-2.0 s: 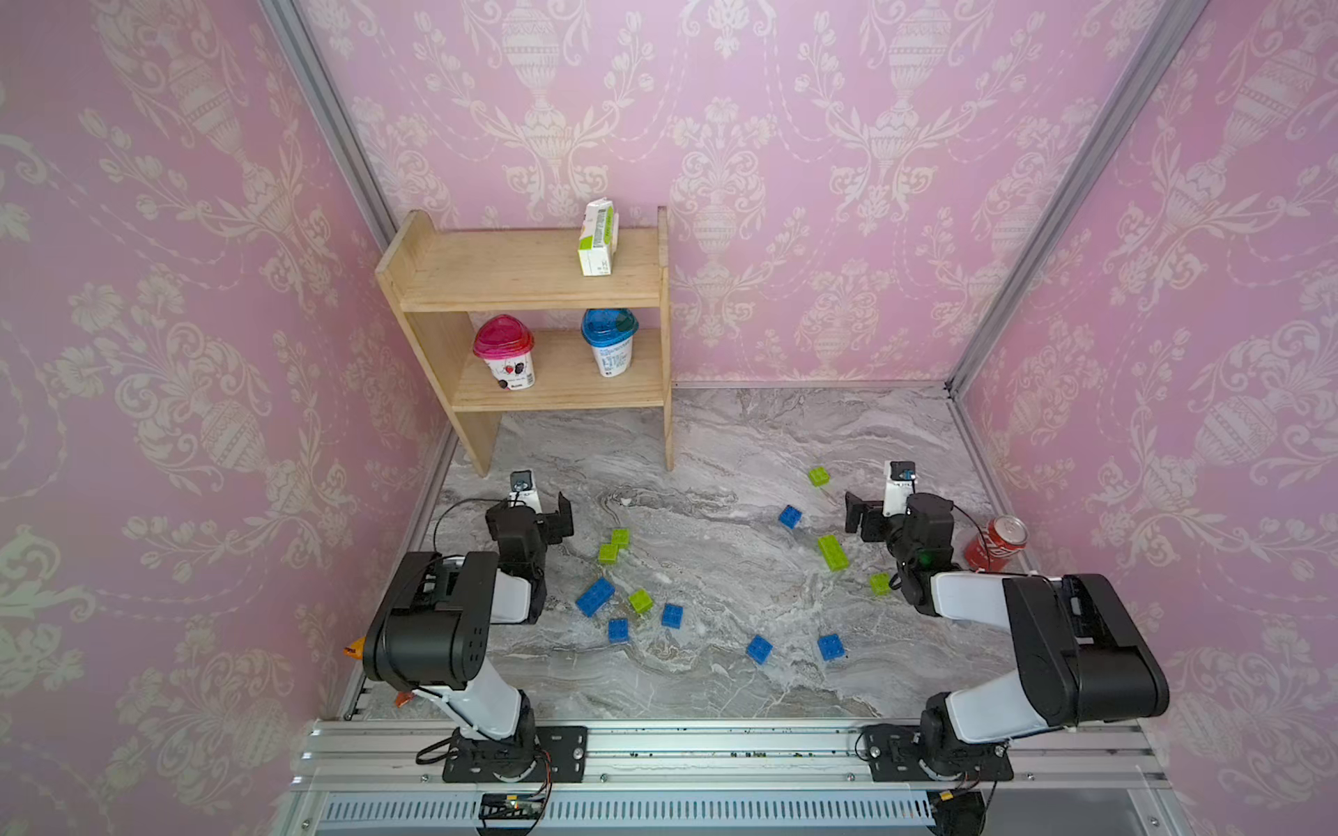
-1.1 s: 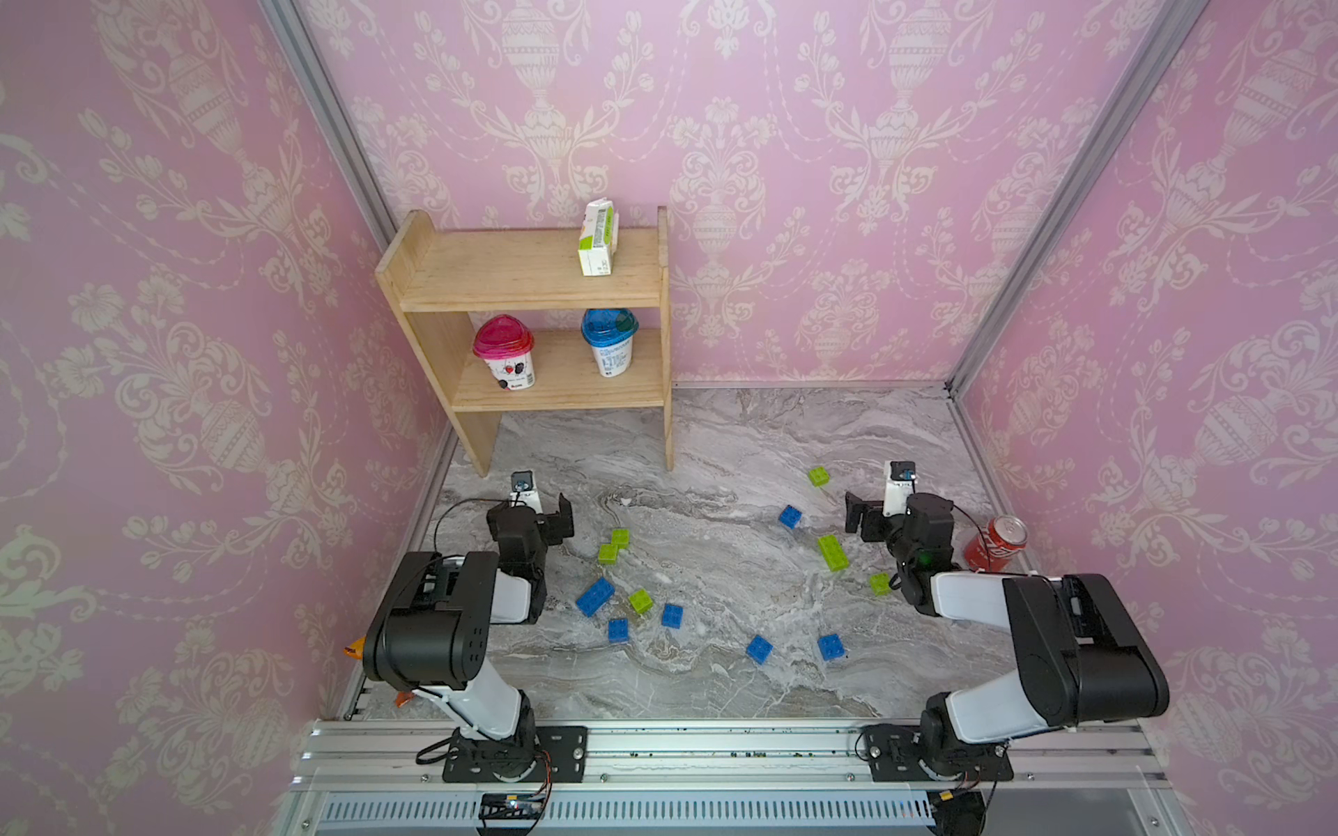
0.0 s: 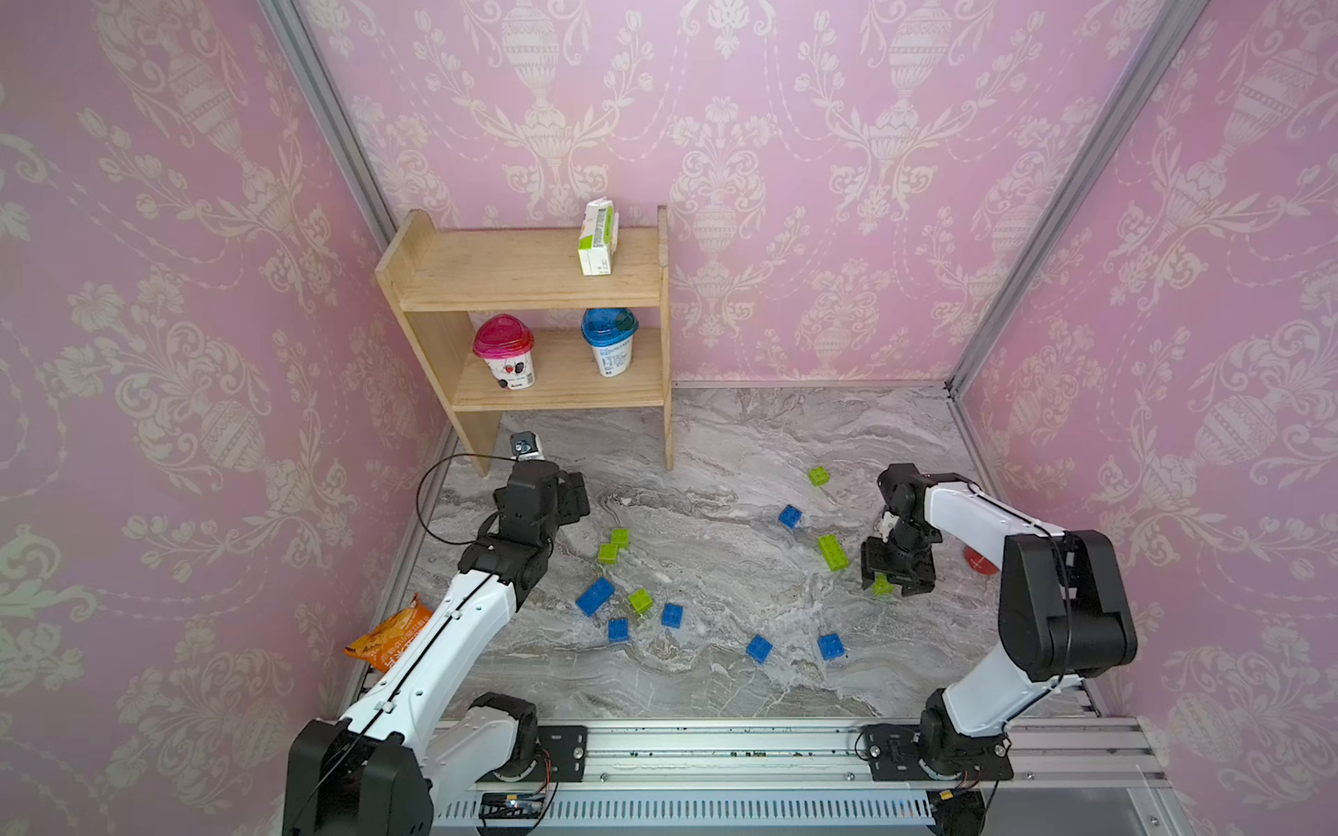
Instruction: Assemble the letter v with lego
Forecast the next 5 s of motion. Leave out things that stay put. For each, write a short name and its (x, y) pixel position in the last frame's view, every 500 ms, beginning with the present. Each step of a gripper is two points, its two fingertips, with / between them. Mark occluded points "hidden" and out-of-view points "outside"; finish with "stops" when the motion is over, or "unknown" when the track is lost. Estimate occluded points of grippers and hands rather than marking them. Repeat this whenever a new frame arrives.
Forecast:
small green lego brick: (880, 583) (878, 585) (874, 587) hidden (734, 543) stops
robot's left gripper: (525, 488)/(574, 478) (526, 498)/(575, 487) (530, 498)/(578, 488) (562, 501)/(611, 496) (560, 501)/(610, 495) (560, 499)/(611, 493) (565, 497)/(615, 490) (565, 497)/(615, 490) (565, 497)/(615, 490) (565, 497)/(615, 491) (565, 508)/(615, 504)
robot's right gripper: (865, 587)/(903, 594) (864, 584)/(889, 588) (861, 581)/(879, 582) (738, 537)/(754, 536) (719, 544)/(750, 541) (805, 557)/(816, 558) (829, 569)/(837, 570) (825, 552)/(879, 558) (823, 544)/(867, 550) (825, 537)/(859, 542) (724, 534)/(757, 526)

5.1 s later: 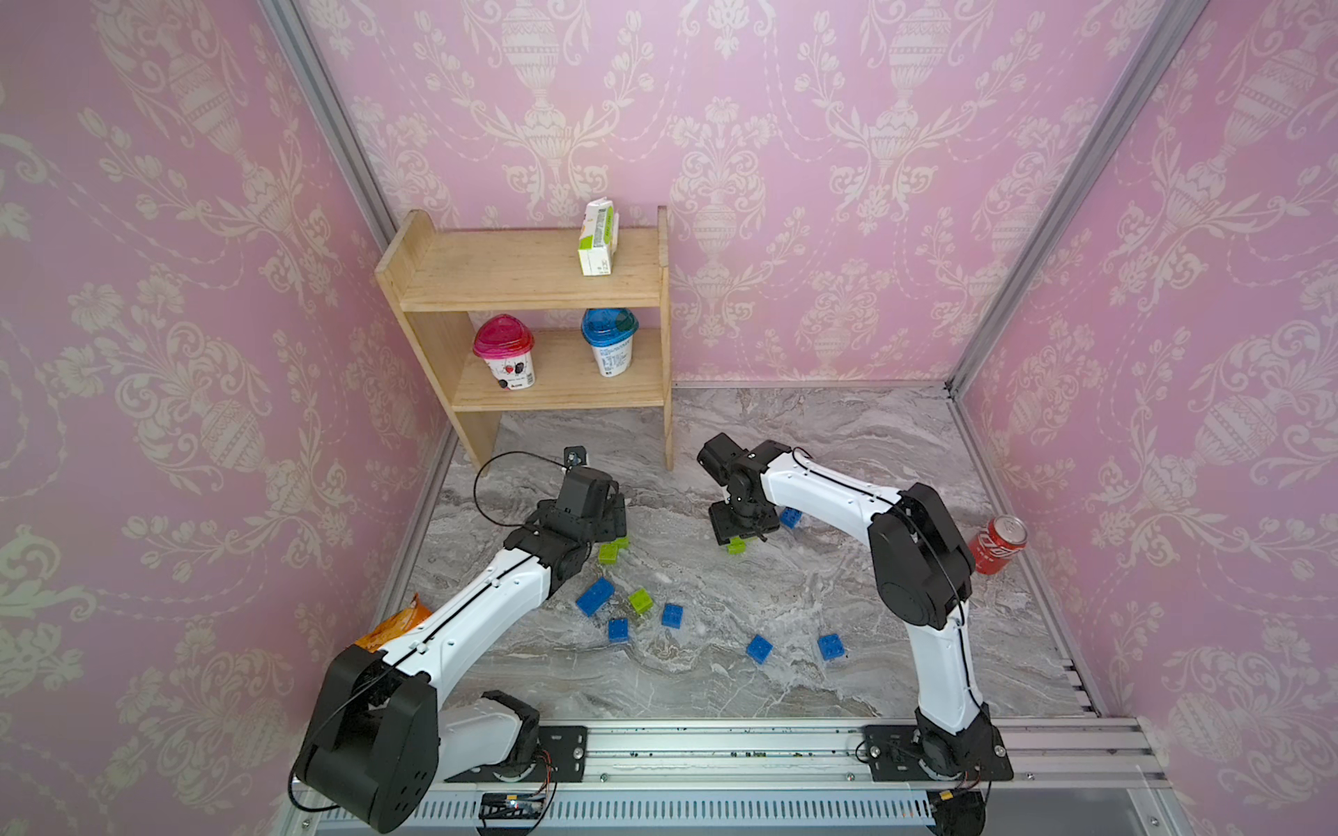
robot's left gripper: (565, 509)/(614, 505) (564, 508)/(614, 504) (565, 508)/(614, 504) (565, 508)/(614, 504) (565, 508)/(614, 504) (567, 506)/(617, 502) (569, 505)/(618, 501) (579, 505)/(627, 505) (606, 526)/(634, 529) (623, 530)/(639, 531) (711, 579)/(728, 581)
robot's right gripper: (723, 539)/(755, 530) (721, 544)/(752, 534) (718, 544)/(749, 535) (719, 542)/(751, 534) (720, 542)/(751, 534) (728, 546)/(759, 536) (720, 540)/(753, 538) (711, 533)/(762, 528) (771, 529)/(822, 531) (792, 534)/(841, 538) (832, 559)/(880, 570)

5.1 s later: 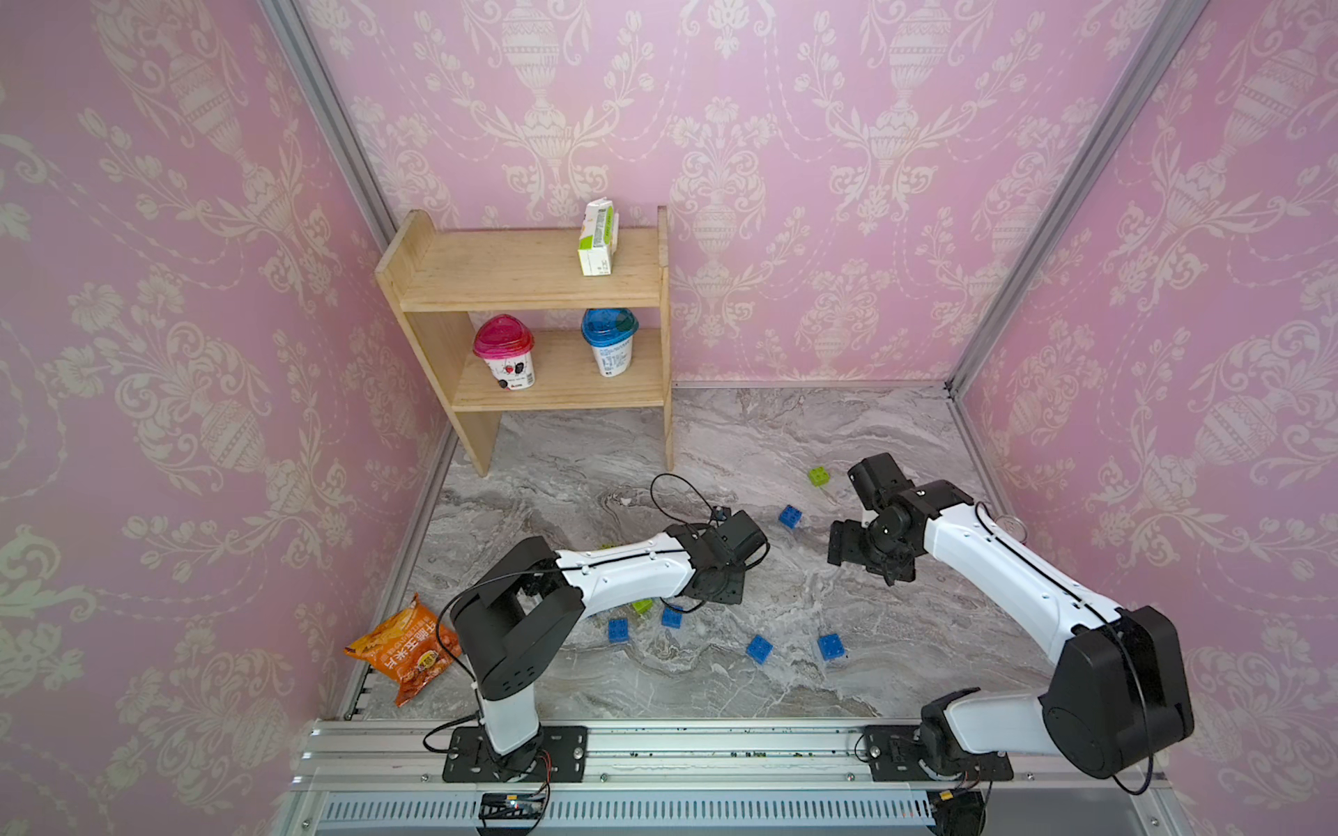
small green lego brick: hidden hidden (608, 554) hidden hidden hidden (759, 587) stops
robot's left gripper: (711, 584)/(728, 587) (662, 554)/(706, 560) (583, 550)/(621, 551) (604, 555)/(620, 556) (728, 571)/(746, 573) (743, 581)/(779, 585) (631, 500)/(674, 497) (611, 534)/(653, 532) stops
robot's right gripper: (832, 558)/(880, 569) (833, 558)/(881, 570) (834, 559)/(881, 570) (835, 559)/(883, 570) (859, 568)/(906, 583) (860, 581)/(909, 596) (770, 591)/(814, 590) (702, 579)/(735, 578) (705, 587)/(730, 586) (707, 591)/(726, 591) (739, 573)/(758, 573)

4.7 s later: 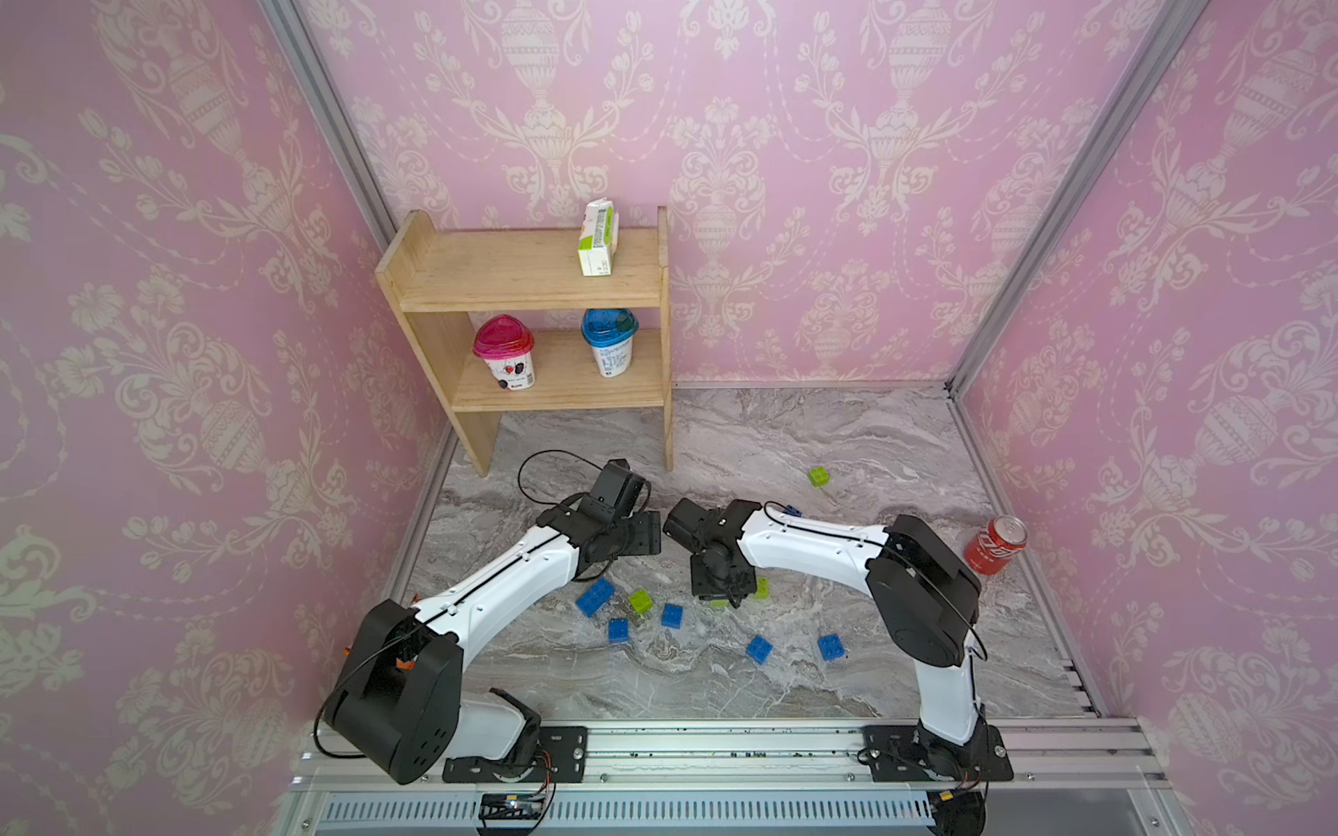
small green lego brick: (717, 600) hidden hidden hidden hidden (769, 581) (766, 601) (769, 606) hidden hidden hidden
robot's left gripper: (615, 534)/(657, 532) (616, 536)/(656, 534) (616, 536)/(656, 535) (616, 535)/(656, 534) (616, 535)/(656, 534) (643, 532)/(676, 530) (666, 533)/(690, 531) (677, 532)/(701, 530) stops
robot's right gripper: (709, 592)/(727, 591) (762, 572)/(780, 573) (762, 578)/(780, 579) (761, 579)/(778, 580) (753, 579)/(793, 580) (779, 561)/(782, 560) (768, 584)/(770, 584) (752, 596)/(789, 581) (749, 604)/(773, 592) stops

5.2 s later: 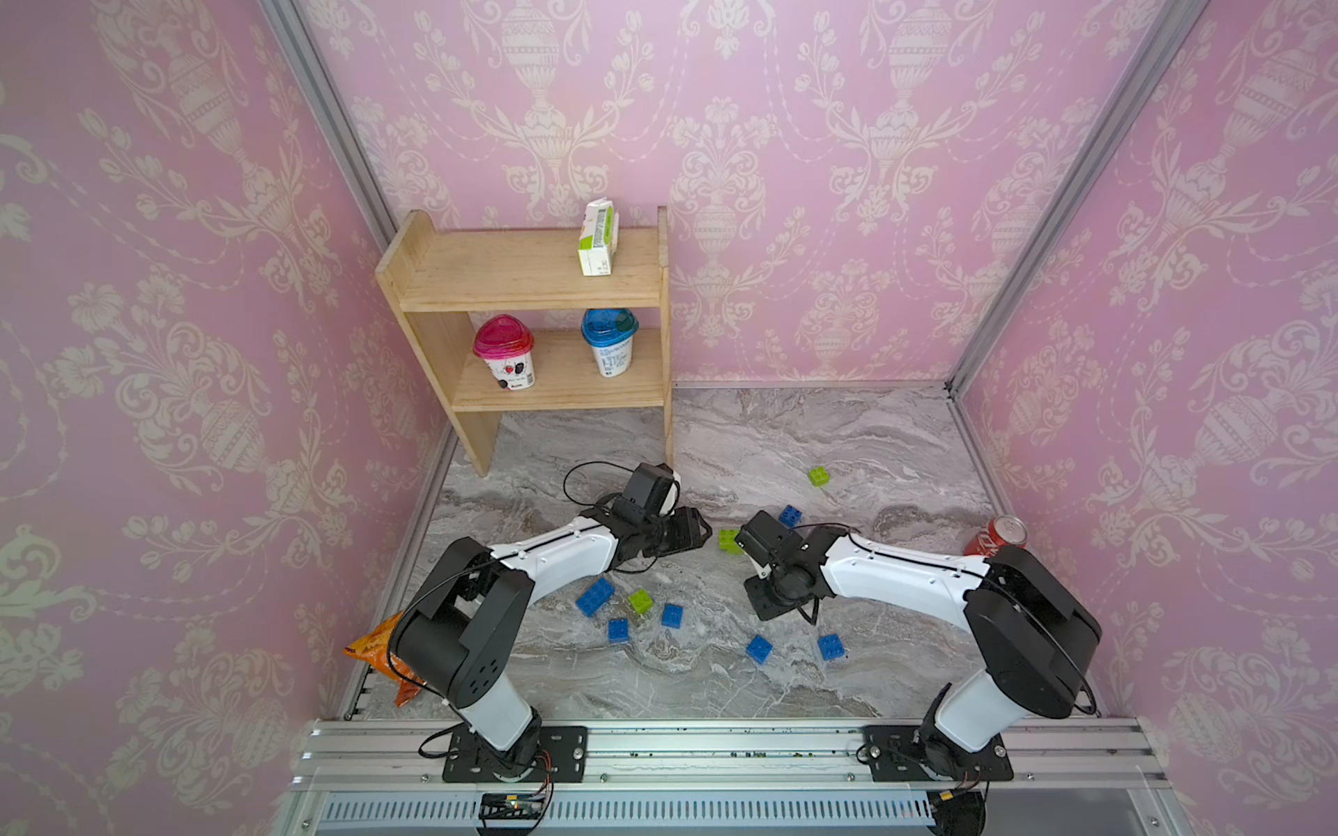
robot's left gripper: (688, 539)/(711, 533) (706, 546)/(725, 536) (715, 542)/(728, 532) stops
robot's right gripper: (758, 604)/(774, 598) (788, 558)/(803, 551) (792, 558)/(807, 550) (792, 557)/(806, 549) (781, 555)/(791, 542) (772, 538)/(774, 522) (769, 522)/(772, 506) (766, 521)/(769, 505) (766, 533)/(768, 518) stops

